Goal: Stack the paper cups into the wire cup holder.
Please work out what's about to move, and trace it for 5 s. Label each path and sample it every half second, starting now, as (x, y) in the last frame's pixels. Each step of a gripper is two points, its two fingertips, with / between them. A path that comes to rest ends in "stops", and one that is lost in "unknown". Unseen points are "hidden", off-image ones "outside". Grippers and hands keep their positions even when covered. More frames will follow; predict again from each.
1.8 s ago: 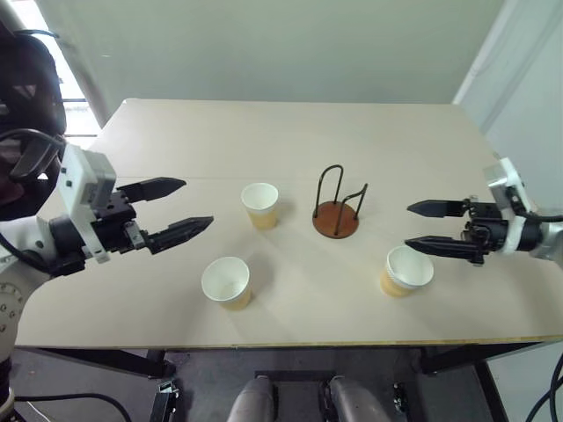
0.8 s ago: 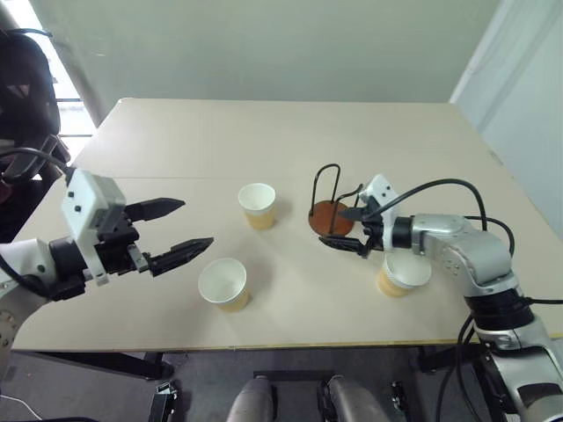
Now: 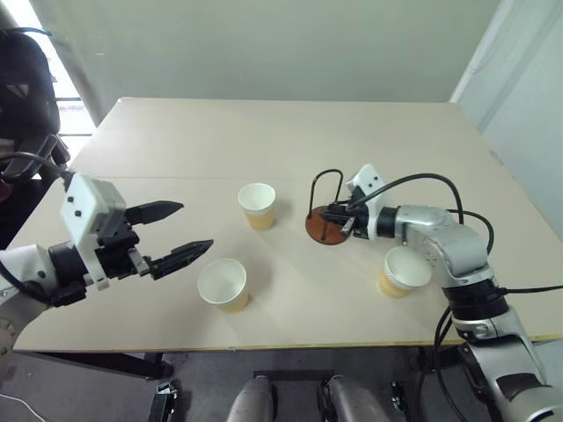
wire cup holder with wooden base: (329, 213) (320, 261) (315, 292) stops
yellow and white paper cup: (406, 271) (406, 271) (406, 271) (406, 271) (406, 271) (406, 271) (406, 271) (406, 271) (404, 270) (400, 229) (356, 222)
left gripper: (184, 205)/(214, 241) (184, 203)/(213, 239) (186, 201)/(214, 238) (186, 201)/(216, 238) (193, 203)/(216, 244) (216, 227)/(226, 278) (227, 242)/(232, 301) (213, 238)/(222, 300) (200, 244)/(212, 306) (192, 254)/(206, 314) (188, 262)/(204, 321)
right gripper: (323, 211)/(318, 215) (321, 261)/(321, 267) (322, 299)/(325, 306) (324, 296)/(339, 324) (344, 262)/(369, 311) (388, 255)/(408, 307) (401, 264)/(417, 312) (396, 270)/(411, 311) (401, 276)/(405, 298) (409, 233)/(400, 249) (372, 223)/(362, 243)

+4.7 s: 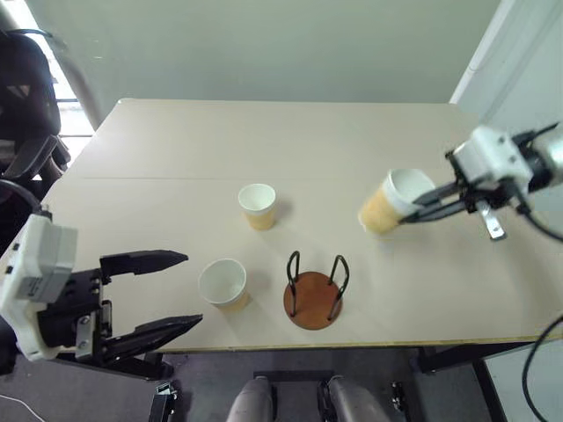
yellow and white paper cup: (397, 201) (329, 237) (320, 253) (307, 283) (307, 283) (307, 283) (307, 283) (307, 283) (313, 285) (320, 288) (320, 288)
yellow and white paper cup: (226, 283) (220, 285) (219, 286) (219, 286) (219, 286) (217, 291) (216, 296) (216, 302) (284, 226) (317, 240) (319, 254)
left gripper: (188, 258)/(203, 316) (188, 265)/(204, 324) (186, 272)/(203, 332) (186, 280)/(202, 340) (182, 295)/(187, 354) (194, 300)/(199, 343) (206, 306)/(211, 332) (215, 310)/(223, 324) (275, 230)/(284, 248) (306, 239)/(311, 263) (309, 255)/(311, 276)
right gripper: (412, 203)/(399, 222) (345, 237)/(336, 257) (334, 257)/(328, 276) (314, 263)/(331, 290) (349, 178)/(368, 233) (380, 185)/(400, 242) (411, 192)/(432, 251) (447, 190)/(469, 252) (460, 179)/(473, 249) (459, 179)/(463, 251) (455, 186)/(452, 258)

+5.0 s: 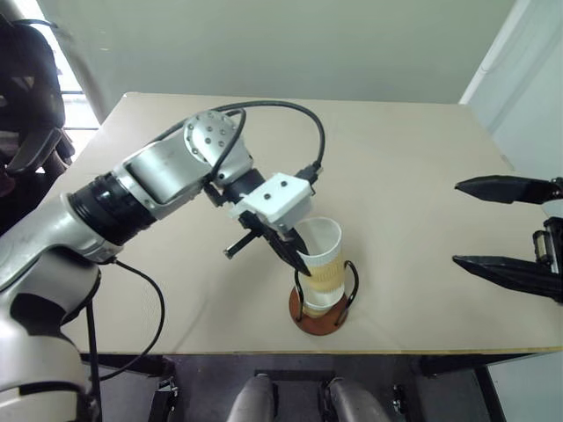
wire cup holder with wooden base: (321, 297) (321, 297) (321, 297) (327, 296) (327, 296) (327, 296) (327, 296) (323, 293) (323, 293) (317, 291) (312, 289)
yellow and white paper cup: (319, 254) (327, 277) (326, 278) (332, 280) (332, 280) (332, 280) (332, 280) (327, 274) (327, 274) (321, 273) (314, 272)
yellow and white paper cup: hidden hidden (264, 207) (270, 206) (267, 204) (262, 206) (333, 236) (324, 253) (326, 251) (321, 256) (315, 262)
left gripper: (309, 255)/(311, 276) (325, 266)/(295, 292) (282, 197)/(268, 232) (264, 185)/(259, 217) (267, 207)/(265, 228) (262, 211)/(265, 217) (320, 236)/(321, 255) (312, 257)/(311, 271) (318, 246)/(312, 265) (264, 231)/(270, 255) (211, 216)/(227, 246)
right gripper: (455, 186)/(452, 258) (456, 191)/(451, 260) (458, 190)/(452, 258) (456, 191)/(450, 258) (457, 194)/(449, 260) (458, 197)/(451, 264) (465, 193)/(456, 261) (464, 197)/(453, 266) (464, 196)/(451, 264) (455, 184)/(448, 246) (446, 172)/(445, 228)

